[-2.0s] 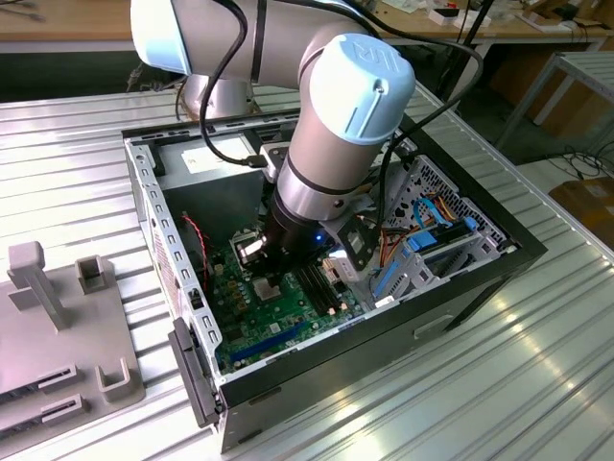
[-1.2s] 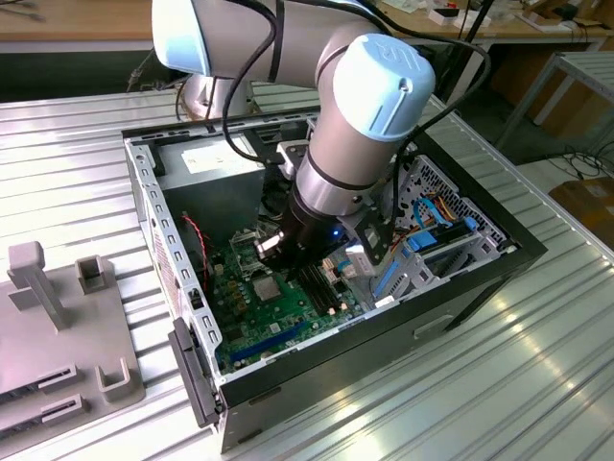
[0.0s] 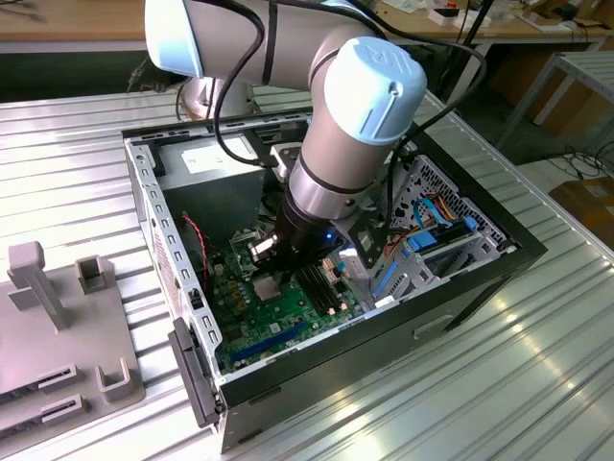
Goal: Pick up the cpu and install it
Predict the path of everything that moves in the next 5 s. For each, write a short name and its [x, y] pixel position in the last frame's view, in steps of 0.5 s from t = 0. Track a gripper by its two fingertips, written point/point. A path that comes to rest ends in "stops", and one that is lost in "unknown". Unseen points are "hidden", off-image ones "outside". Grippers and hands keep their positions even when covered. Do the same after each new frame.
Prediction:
gripper: [280, 279]/[280, 279] [272, 282]/[272, 283] stops

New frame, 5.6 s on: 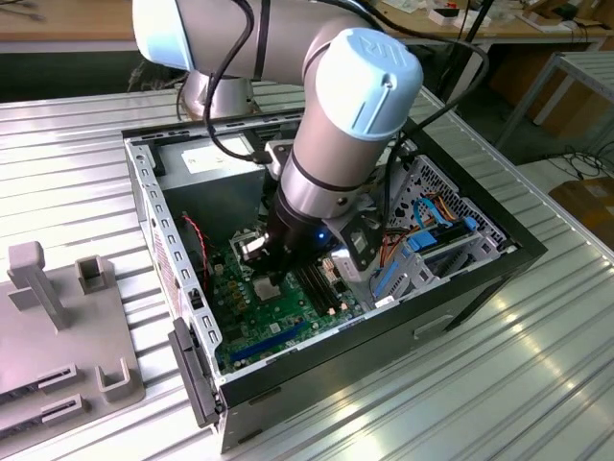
gripper: [275, 278]/[275, 278] [277, 271]/[276, 271] [280, 267]/[279, 267] [290, 263]/[290, 263] [292, 260]/[292, 260] [290, 255]/[290, 255] [288, 250]/[287, 250] [285, 239]/[284, 239] stops

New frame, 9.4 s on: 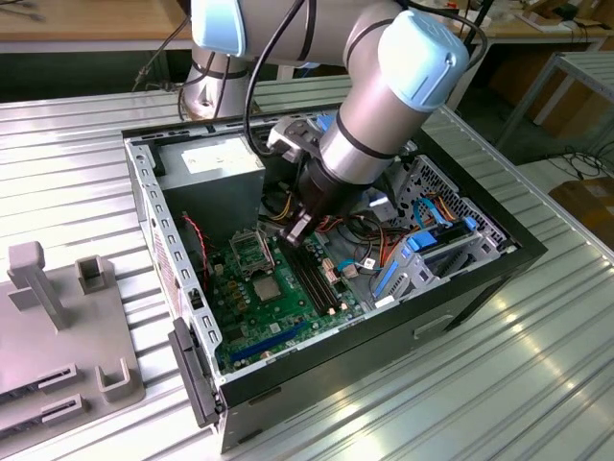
gripper: [286, 249]/[286, 249] [288, 248]/[287, 249] [289, 249]/[289, 250] [290, 251]/[290, 251] [291, 252]/[291, 252] [291, 252]/[291, 252] [291, 252]/[291, 252] [291, 252]/[291, 252] [292, 254]/[292, 254] [295, 255]/[295, 256] [300, 255]/[300, 255]

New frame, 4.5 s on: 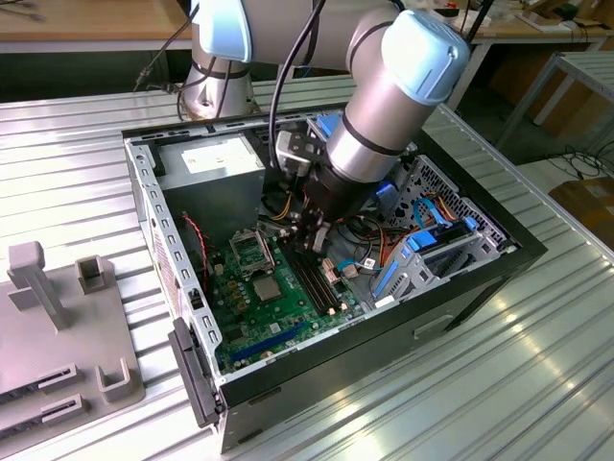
gripper: [295, 255]/[295, 256] [300, 255]/[300, 255] [307, 253]/[307, 253] [311, 252]/[310, 253] [309, 253]/[309, 254] [307, 254]/[307, 255] [301, 255]/[301, 255] [296, 254]/[296, 254] [293, 251]/[293, 251] [292, 249]/[292, 250] [289, 246]/[289, 246]

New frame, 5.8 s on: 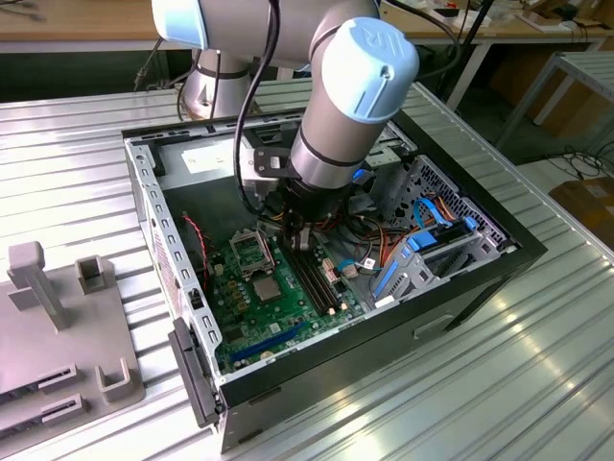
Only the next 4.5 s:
gripper: [285, 240]/[285, 240] [284, 239]/[284, 239] [283, 238]/[283, 238] [281, 236]/[281, 236] [277, 233]/[277, 233] [274, 228]/[274, 229] stops

